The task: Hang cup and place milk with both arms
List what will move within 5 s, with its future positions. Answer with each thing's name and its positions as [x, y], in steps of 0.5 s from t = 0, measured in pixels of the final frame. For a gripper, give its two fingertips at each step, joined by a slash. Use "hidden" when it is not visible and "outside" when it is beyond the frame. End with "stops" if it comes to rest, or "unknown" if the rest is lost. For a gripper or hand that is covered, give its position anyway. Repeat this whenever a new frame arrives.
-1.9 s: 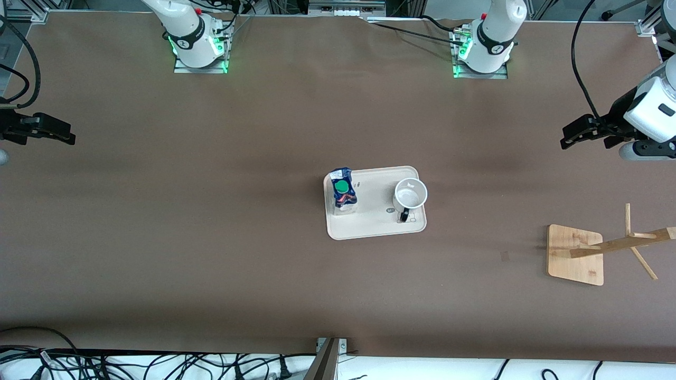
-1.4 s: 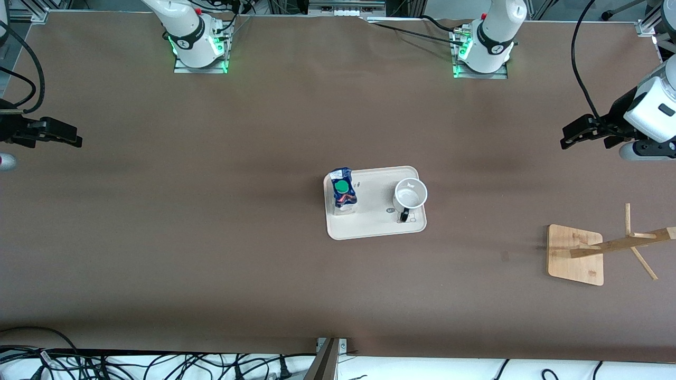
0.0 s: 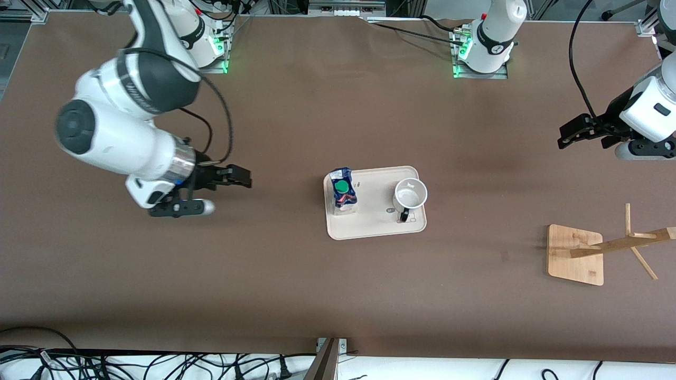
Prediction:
robot's left gripper: [562, 145]/[602, 145] [562, 145]/[602, 145] [562, 145]/[602, 145] [561, 145]/[602, 145] [561, 145]/[602, 145] [561, 145]/[602, 145] [561, 145]/[602, 145] [561, 145]/[601, 145] [561, 145]/[601, 145] [560, 146]/[600, 145] [526, 148]/[564, 151]
robot's right gripper: [218, 187]/[250, 185] [287, 183]/[318, 185] [304, 181]/[333, 188] [319, 176]/[349, 183] [327, 179]/[359, 176] [322, 187]/[354, 180] [323, 192]/[354, 184] [322, 194]/[352, 185] [328, 191]/[353, 183] [337, 190]/[346, 187] [341, 191]/[351, 188]

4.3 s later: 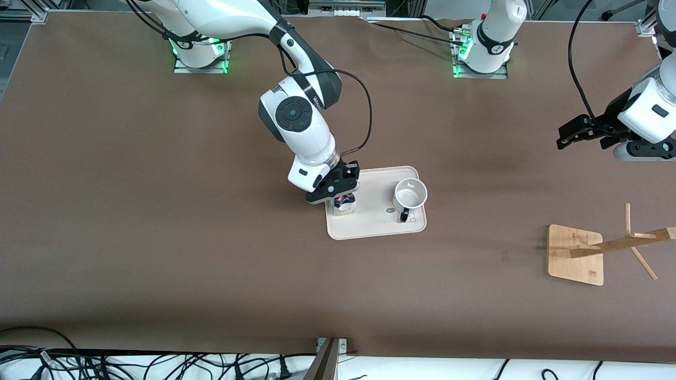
blue and white milk carton: [343, 190] [343, 189] [328, 181] [236, 173] [156, 168] [128, 175] [142, 183] [155, 189] [162, 187] [167, 185] [170, 182]
white smiley cup with black handle: [410, 196] [410, 196] [410, 196] [410, 196] [410, 196] [410, 197] [412, 198] [428, 201] [485, 211] [543, 219] [587, 217]
robot's left gripper: [561, 146]/[601, 145] [545, 148]/[585, 149] [477, 152]/[513, 158] [422, 168]/[453, 176] [388, 170]/[416, 177] [385, 176]/[412, 183] [397, 183]/[404, 186] [410, 191]/[412, 192] [472, 207]/[474, 207] [545, 203]/[548, 203] [582, 199]/[585, 200]
robot's right gripper: [336, 190]/[347, 187] [338, 190]/[348, 187] [330, 180]/[341, 177] [239, 177]/[251, 178] [136, 168]/[149, 168] [112, 175]/[126, 174] [124, 187]/[137, 186] [141, 188]/[152, 187] [150, 186]/[161, 186] [155, 179]/[165, 179] [157, 177]/[167, 176]

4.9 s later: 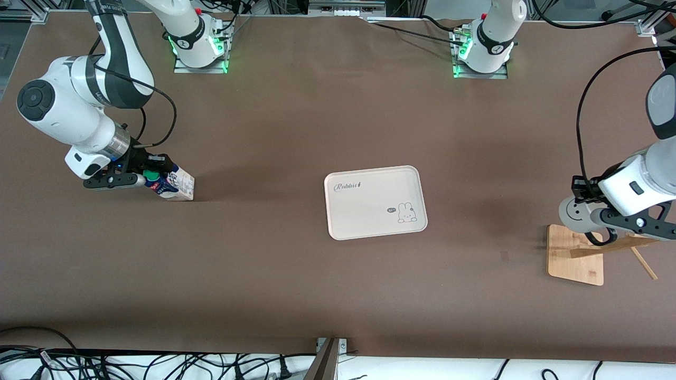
white smiley cup with black handle: [584, 216] [600, 217] [617, 218] [625, 218] [621, 241] stops
robot's left gripper: [578, 199]/[581, 200] [597, 199]/[600, 200] [613, 200]/[616, 201] [627, 200]/[630, 201] [612, 196]/[641, 206] [582, 186]/[625, 196] [567, 165]/[611, 175] [550, 139]/[594, 145] [556, 143]/[599, 146] [560, 148]/[603, 149] [572, 155]/[616, 155]
robot's right gripper: [156, 177]/[167, 176] [159, 177]/[169, 176] [157, 178]/[171, 177] [147, 179]/[177, 176] [117, 169]/[150, 165] [66, 157]/[106, 154] [50, 156]/[91, 154] [30, 151]/[75, 150] [16, 153]/[64, 150] [25, 153]/[73, 150] [19, 151]/[66, 149]

